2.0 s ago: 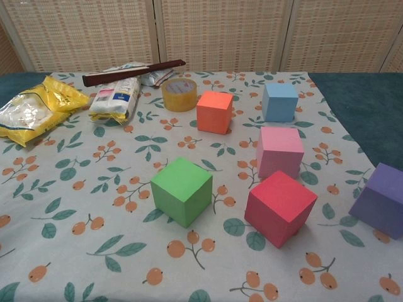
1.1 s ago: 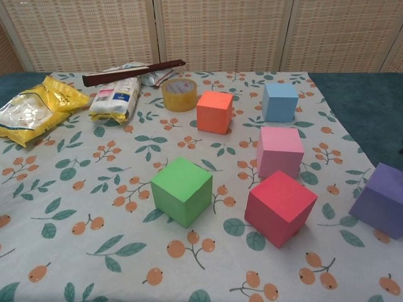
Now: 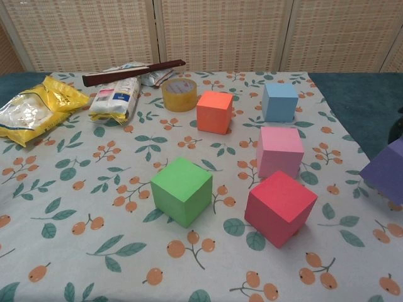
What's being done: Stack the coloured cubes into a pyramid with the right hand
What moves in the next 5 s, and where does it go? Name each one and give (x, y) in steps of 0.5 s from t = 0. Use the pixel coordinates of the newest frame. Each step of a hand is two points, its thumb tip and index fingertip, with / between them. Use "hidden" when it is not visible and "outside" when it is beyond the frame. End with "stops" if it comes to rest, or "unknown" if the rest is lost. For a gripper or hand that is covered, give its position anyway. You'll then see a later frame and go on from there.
purple cube: (397, 172) (383, 135) (345, 137) (327, 144) (319, 146) (319, 148) (320, 153) (319, 152) (315, 151) (314, 152) (312, 151)
right robot hand: (402, 179)/(390, 148) (402, 142)/(385, 113) (357, 143)/(343, 116) (336, 149)/(325, 123) (326, 152)/(316, 125) (325, 155)/(316, 127) (327, 159)/(316, 131) (325, 158)/(315, 131) (321, 157)/(312, 130) (319, 159)/(311, 131) (316, 158)/(307, 125)

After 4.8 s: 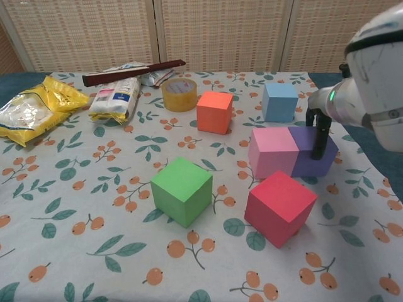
purple cube: (312, 151) (312, 151) (312, 151) (312, 151) hidden hidden (312, 151) (318, 150) (326, 149) (328, 149) (330, 149)
pink cube: (273, 153) (273, 153) (273, 153) (273, 153) (273, 153) (273, 153) (273, 153) (276, 152) (286, 151) (289, 151) (291, 151)
green cube: (182, 191) (182, 191) (182, 191) (182, 191) (182, 191) (183, 192) (197, 173) (238, 140) (248, 142) (253, 146) (256, 150)
right robot hand: (316, 158)/(309, 130) (315, 158)/(305, 116) (305, 132)/(281, 83) (264, 155)/(216, 103) (227, 188)/(170, 139) (208, 199)/(163, 160) (210, 184)/(179, 151) (243, 149)/(228, 117) (252, 151)/(239, 120) (256, 155)/(244, 123) (259, 159)/(247, 127)

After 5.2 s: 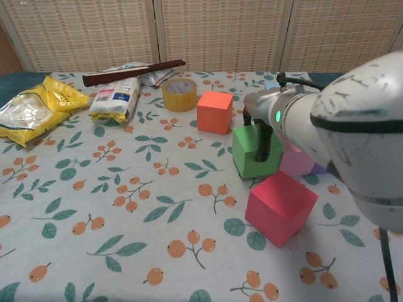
pink cube: (292, 150) (295, 150) (298, 151) stops
green cube: (258, 151) (260, 150) (263, 155) stops
red cube: (280, 208) (280, 208) (280, 208) (280, 208) (280, 208) (280, 208) (280, 208) (283, 202) (284, 159) (301, 118) (288, 113)
right robot hand: (260, 160)/(248, 128) (263, 159)/(251, 128) (268, 164)/(254, 130) (276, 165)/(256, 124) (277, 158)/(246, 109) (309, 195)/(249, 142) (309, 216)/(246, 165) (310, 210)/(265, 176) (311, 167)/(270, 131) (321, 121)/(290, 91) (300, 115)/(278, 89)

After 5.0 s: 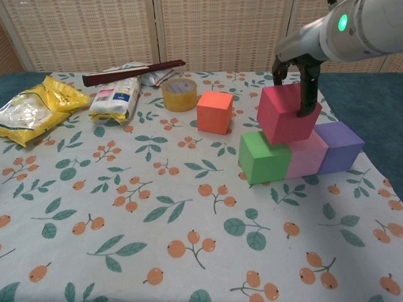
red cube: (288, 113) (293, 121) (293, 123) stops
light blue cube: (280, 103) (280, 103) (280, 103) (280, 103) (280, 103) (280, 103) (280, 103) (280, 103) (280, 104) (280, 87) (318, 47)
right robot hand: (300, 115)/(278, 89) (304, 121)/(282, 96) (304, 125)/(282, 98) (303, 126)/(280, 96) (301, 111)/(274, 70) (319, 65)/(305, 26) (301, 86)/(292, 53) (289, 100)/(278, 77) (283, 104)/(278, 86) (280, 94)/(278, 69) (323, 55)/(311, 22)

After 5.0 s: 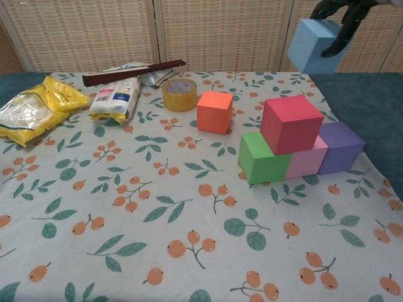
light blue cube: (318, 47) (373, 86) (350, 111) (340, 113) (335, 117) (332, 120) stops
right robot hand: (323, 55)/(311, 22) (390, 96)/(362, 59) (361, 120)/(333, 84) (350, 122)/(324, 87) (344, 126)/(318, 90) (340, 129)/(314, 94) (338, 129)/(312, 93) (341, 123)/(309, 81) (351, 85)/(318, 44) (312, 58)/(293, 23) (253, 73)/(249, 43)

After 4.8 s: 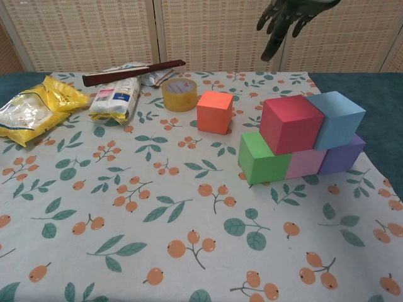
orange cube: (215, 112) (215, 112) (215, 112) (215, 112) (211, 105) (208, 71) (243, 27) (321, 35) (336, 74) (326, 84) (323, 85)
right robot hand: (264, 59)/(258, 29) (236, 93)/(235, 65) (224, 109)/(225, 82) (223, 112)/(225, 89) (219, 107)/(221, 83) (218, 73)/(218, 47) (264, 25)/(250, 0) (356, 27)/(319, 8) (370, 68)/(329, 45) (359, 79)/(321, 56) (354, 80)/(317, 56)

